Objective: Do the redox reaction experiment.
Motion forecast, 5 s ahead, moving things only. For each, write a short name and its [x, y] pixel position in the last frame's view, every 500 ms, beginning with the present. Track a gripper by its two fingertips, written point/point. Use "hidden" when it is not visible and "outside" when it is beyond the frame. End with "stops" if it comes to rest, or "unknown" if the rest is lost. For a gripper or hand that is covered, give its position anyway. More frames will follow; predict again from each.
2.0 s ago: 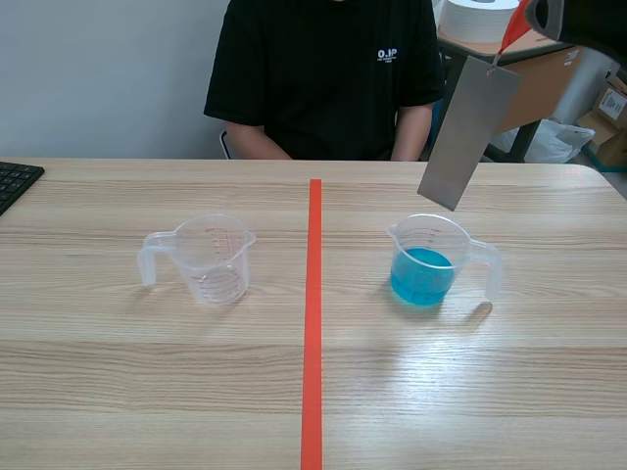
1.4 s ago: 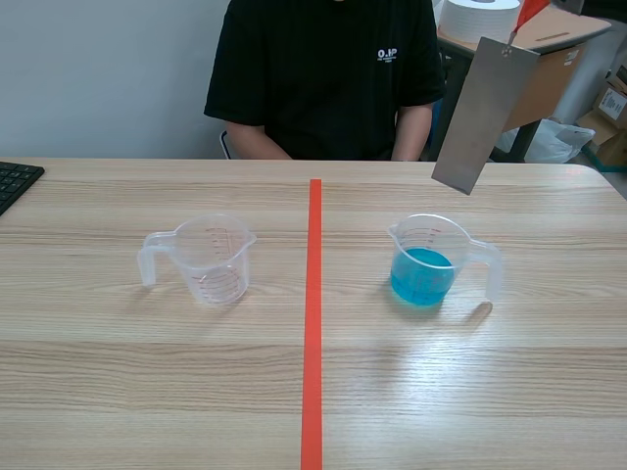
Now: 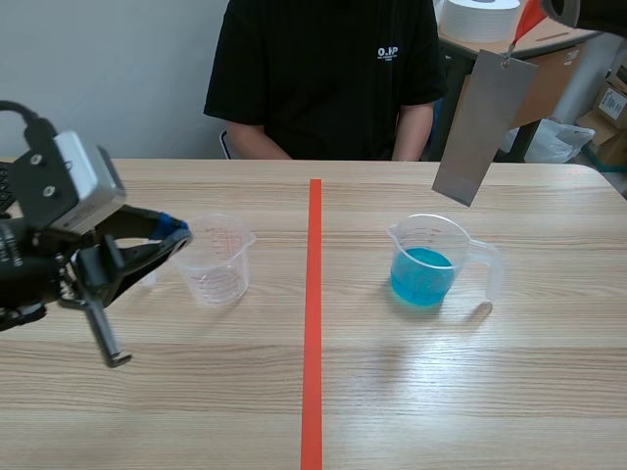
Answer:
metal plate with red clip: [485, 123] [484, 123] [485, 123] [484, 123] [484, 123] [484, 123] [484, 123] [484, 123] [484, 123] [484, 123] [450, 113]
robot's left gripper: [176, 230]/[176, 230] [288, 195]/[288, 195] [366, 183]/[366, 183] [384, 180]/[384, 180] [394, 186]/[394, 186] [423, 180]/[423, 180] [424, 173]/[424, 173] [424, 173]/[424, 173] [409, 173]/[409, 173] [297, 206]/[297, 206] [71, 315]/[71, 315]

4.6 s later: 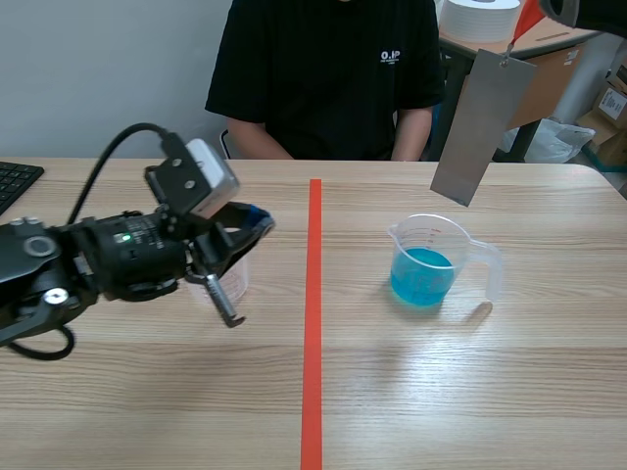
metal plate with red clip: [484, 123] [442, 111] [400, 98] [358, 85] [295, 102] [233, 119] [184, 136] [186, 149] [186, 197] [192, 215] [199, 232]
robot's left gripper: [263, 217]/[263, 217] [33, 358]/[33, 358] outside outside outside outside outside outside outside outside outside
robot's right gripper: outside [546, 3]/[548, 2] outside outside outside outside [163, 15]/[165, 13] [170, 51]/[172, 49] [168, 111]/[169, 109] [193, 148]/[194, 146] [200, 165]/[205, 157]

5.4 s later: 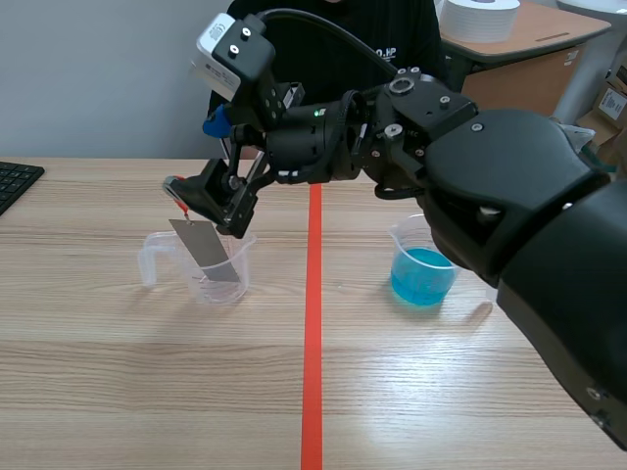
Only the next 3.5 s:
metal plate with red clip: [204, 247] [201, 252] [199, 257] stops
robot's left gripper: outside outside outside outside outside/[20, 386] outside/[79, 268] [16, 156]/[105, 229] [16, 159]/[108, 228]
robot's right gripper: [172, 183]/[207, 131] [105, 172]/[167, 111] [282, 139]/[335, 91] [400, 195]/[461, 152] [413, 265]/[488, 191] [414, 299]/[501, 208] stops

